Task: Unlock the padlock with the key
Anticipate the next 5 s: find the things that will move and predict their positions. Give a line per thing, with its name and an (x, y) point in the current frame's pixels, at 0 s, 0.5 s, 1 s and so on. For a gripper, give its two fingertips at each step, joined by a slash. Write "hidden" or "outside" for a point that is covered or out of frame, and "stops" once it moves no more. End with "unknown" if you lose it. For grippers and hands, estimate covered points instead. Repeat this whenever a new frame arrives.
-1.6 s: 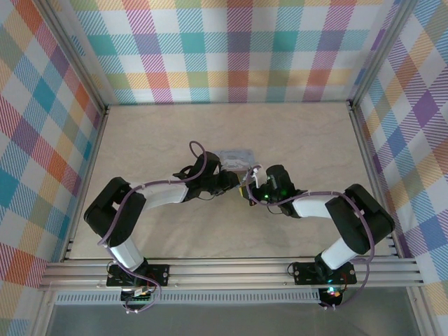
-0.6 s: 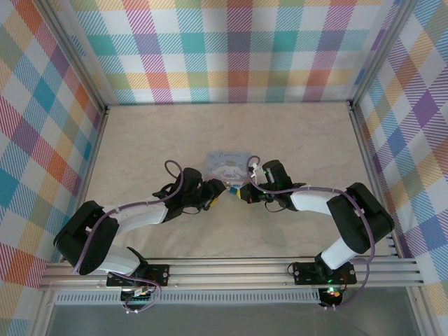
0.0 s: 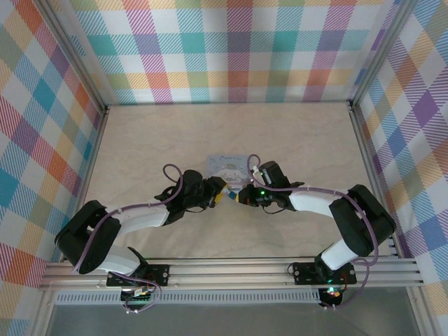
robot's left gripper: (222, 194)/(226, 185) (225, 199)/(230, 190) (227, 201)/(231, 193) stops
robot's right gripper: (237, 199)/(237, 199) (236, 200)/(236, 200) (234, 199)/(234, 199) (233, 199)/(233, 199) (232, 198)/(235, 200) (236, 195)/(243, 197) (243, 182)/(255, 175) (243, 196)/(257, 173) (240, 208)/(248, 182) (237, 217)/(241, 194) (233, 211)/(236, 196)

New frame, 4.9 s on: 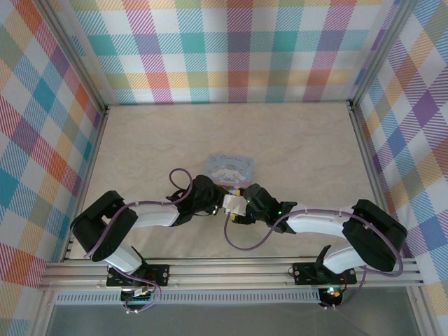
robot's left gripper: (227, 195)/(228, 194) (227, 195)/(228, 194) (227, 195)/(228, 194) (227, 195)/(227, 194) (226, 194)/(227, 193) (226, 194)/(226, 193) (225, 193)/(226, 192) (225, 193)/(226, 192) (224, 197)/(227, 192) (216, 197)/(222, 186) (189, 182)/(198, 168)
robot's right gripper: (233, 213)/(237, 196) (233, 206)/(235, 197) (233, 203)/(234, 198) (232, 200)/(233, 198) (233, 198)/(233, 198) (232, 198)/(232, 198) (231, 197)/(231, 197) (232, 197)/(232, 197) (234, 201)/(234, 201) (236, 200)/(236, 200) (240, 196)/(240, 196)

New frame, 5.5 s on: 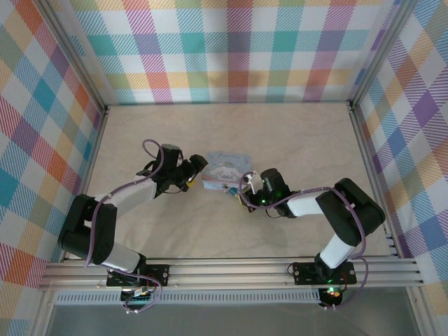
robot's left gripper: (195, 179)/(206, 165) (201, 176)/(212, 165) (205, 176)/(214, 168) (208, 181)/(218, 173) (209, 181)/(218, 174) (209, 181)/(218, 174) (209, 181)/(218, 174) (209, 181)/(218, 174) (208, 184)/(218, 176) (213, 189)/(223, 182) (207, 188)/(219, 181)
robot's right gripper: (239, 197)/(239, 197) (240, 194)/(244, 192) (238, 187)/(243, 185) (238, 181)/(244, 178) (238, 186)/(243, 184) (235, 188)/(240, 186) (234, 185)/(238, 184) (235, 186)/(237, 185) (237, 186)/(237, 186) (240, 184)/(240, 184) (242, 183)/(242, 183)

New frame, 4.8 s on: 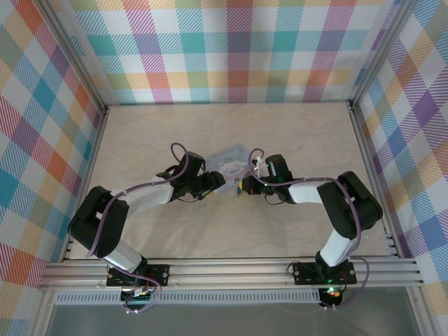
light blue tin box: (228, 168) (230, 167) (232, 167) (234, 166) (235, 165) (235, 165) (234, 165) (232, 166) (229, 158) stops
small silver key: (237, 195) (238, 193) (239, 191) (240, 189) (241, 187) (244, 185) (249, 183) (249, 184) hidden hidden hidden
robot's left gripper: (213, 191)/(223, 183) (204, 175)/(218, 169) (219, 168)/(232, 163) (224, 172)/(237, 167) (224, 172)/(237, 167) (225, 171)/(238, 166) (224, 171)/(238, 166) (216, 171)/(230, 165) (212, 160)/(226, 153) stops
robot's right gripper: (241, 184)/(241, 184) (244, 183)/(244, 183) (245, 181)/(246, 181) (247, 179)/(247, 179) (249, 177)/(249, 177) (253, 174)/(254, 174) (255, 174)/(257, 175) (253, 177)/(260, 178) (246, 178)/(254, 178) (242, 182)/(253, 179) (243, 183)/(249, 180)

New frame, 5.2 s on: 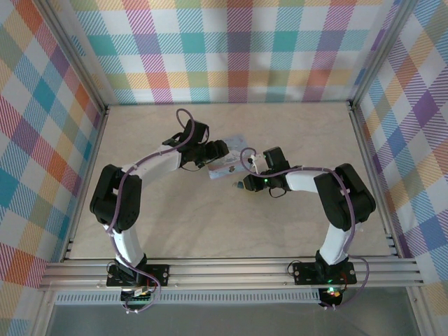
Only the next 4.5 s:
small blue padlock: (239, 185) (244, 180) (232, 203) (237, 221) stops
robot's left gripper: (211, 159)/(225, 152) (197, 153)/(213, 146) (180, 156)/(199, 149) (171, 167)/(193, 160) (166, 167)/(189, 160) (136, 161)/(163, 152) (126, 169)/(151, 161) (129, 173)/(154, 167) (139, 166)/(164, 163) (142, 169)/(165, 167)
robot's right gripper: (244, 183)/(248, 182) (247, 182)/(248, 182) (239, 204)/(239, 204) (242, 222)/(242, 222) (245, 216)/(252, 215) (265, 178)/(288, 174) (291, 168)/(315, 167) (290, 163)/(314, 160) (296, 161)/(319, 161) (296, 161)/(319, 161)

